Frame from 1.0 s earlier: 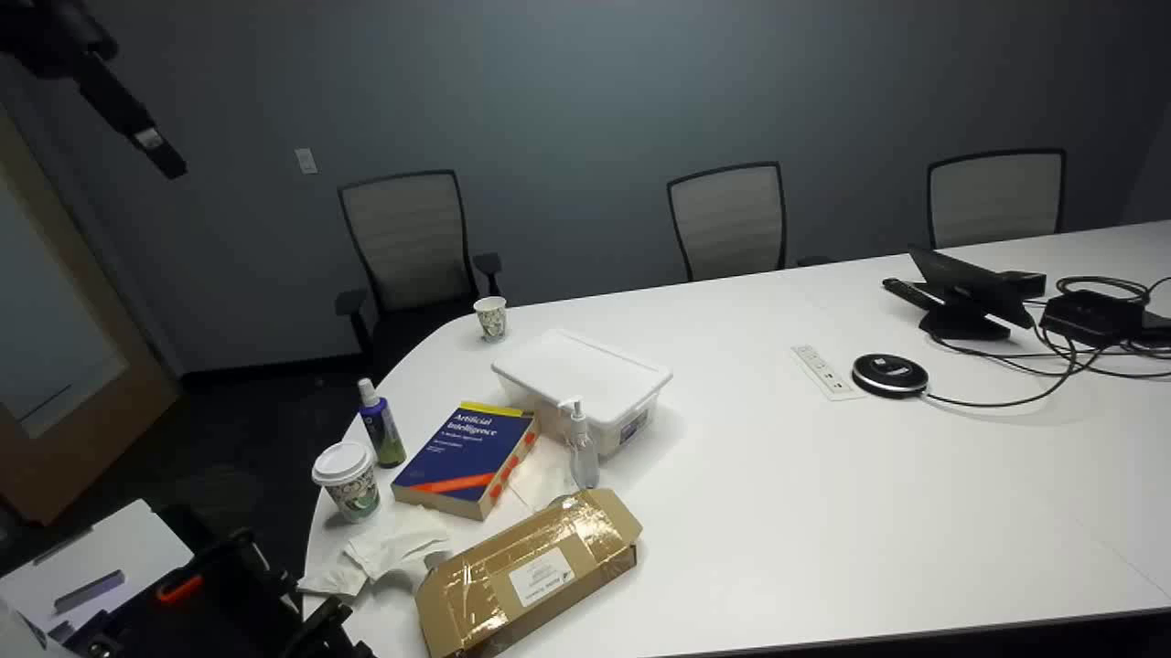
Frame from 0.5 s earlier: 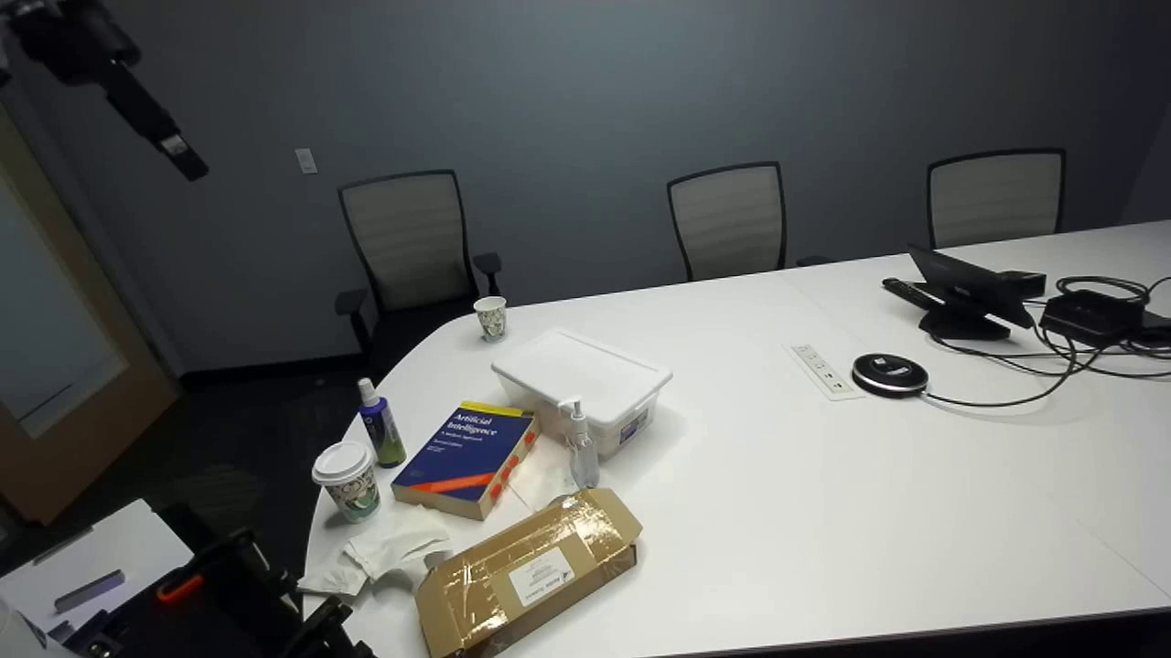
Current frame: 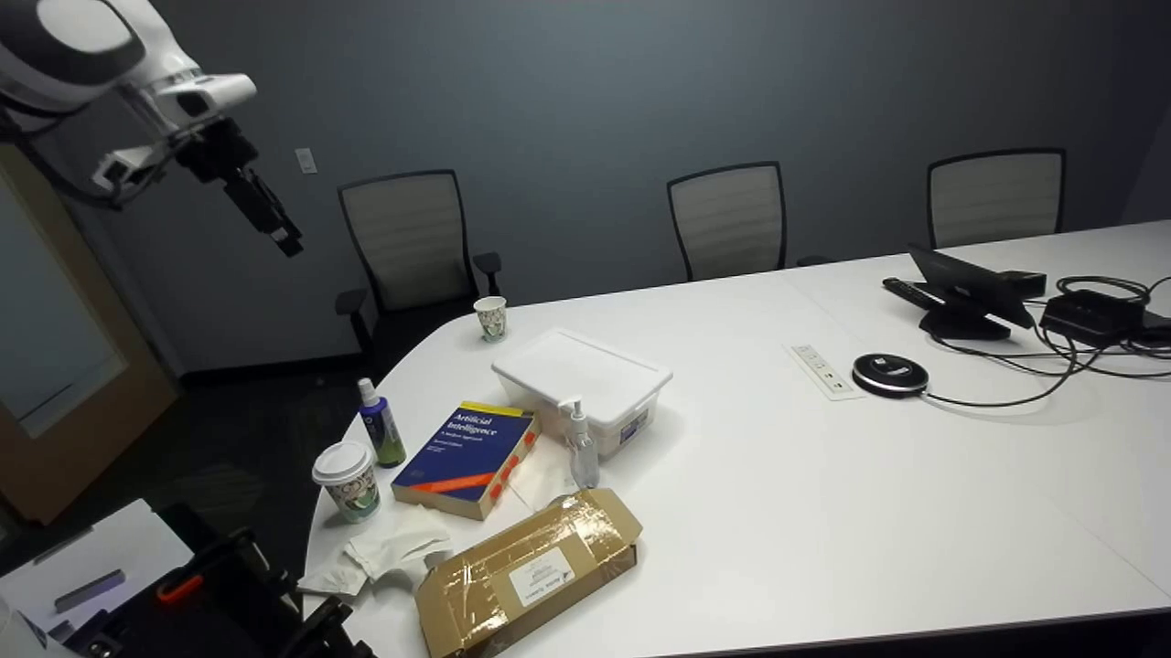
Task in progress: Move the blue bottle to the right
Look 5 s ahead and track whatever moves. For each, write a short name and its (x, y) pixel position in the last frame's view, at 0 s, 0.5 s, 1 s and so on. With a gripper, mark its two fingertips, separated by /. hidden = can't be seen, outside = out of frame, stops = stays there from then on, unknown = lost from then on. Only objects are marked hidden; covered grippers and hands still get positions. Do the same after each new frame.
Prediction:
blue spray bottle: (381, 426) (381, 426) (381, 426) (381, 426) (381, 426) (381, 426) (381, 426) (384, 406) (417, 373) (463, 338) (510, 303)
gripper: (299, 249)/(296, 237) (329, 337)/(328, 317) (360, 381)/(355, 357) (372, 390)/(366, 366) (374, 398)/(369, 373) (371, 402)/(370, 385) (370, 403)/(370, 394) (372, 388)/(372, 380) (378, 328)/(380, 321) (410, 291)/(413, 282) (482, 268)/(484, 258)

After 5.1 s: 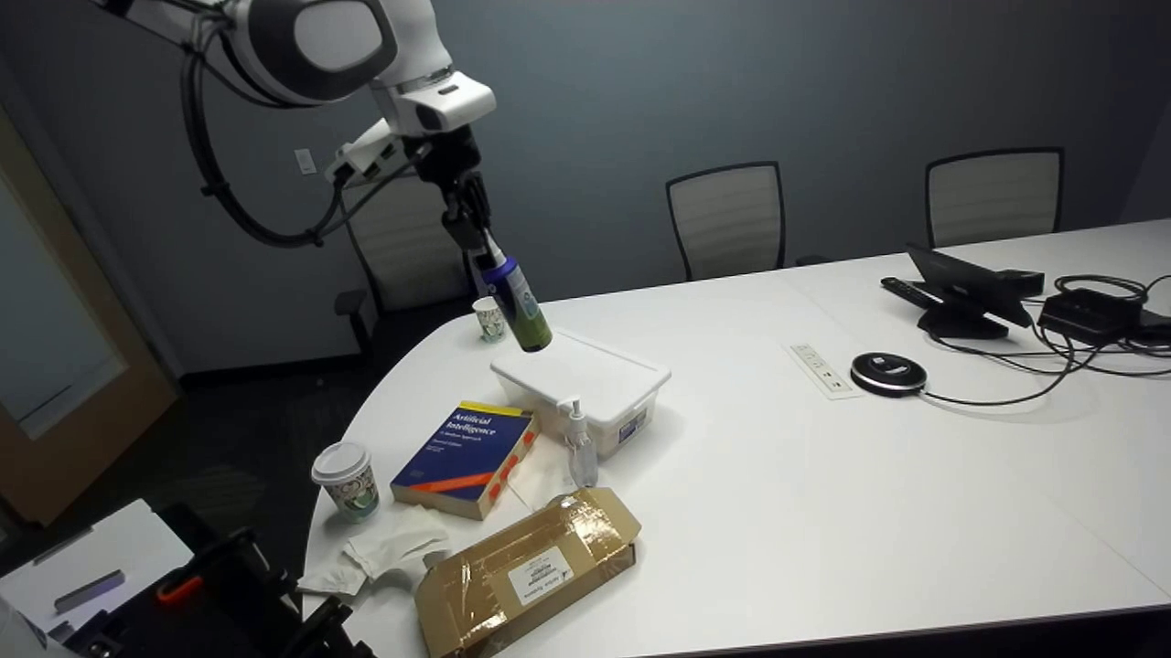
blue spray bottle: (516, 298) (569, 325) (622, 352) (672, 379) (686, 413) (690, 449) (696, 467) (696, 476) (695, 483) (694, 491) (696, 494)
gripper: (493, 265)/(495, 255) (563, 267)/(563, 256) (625, 299)/(621, 287) (666, 353)/(661, 340) (681, 388)/(675, 375) (686, 423)/(681, 409) (694, 445)/(689, 430) (695, 449)/(689, 434) (690, 460)/(684, 445) (693, 462)/(687, 446) (704, 463)/(688, 422)

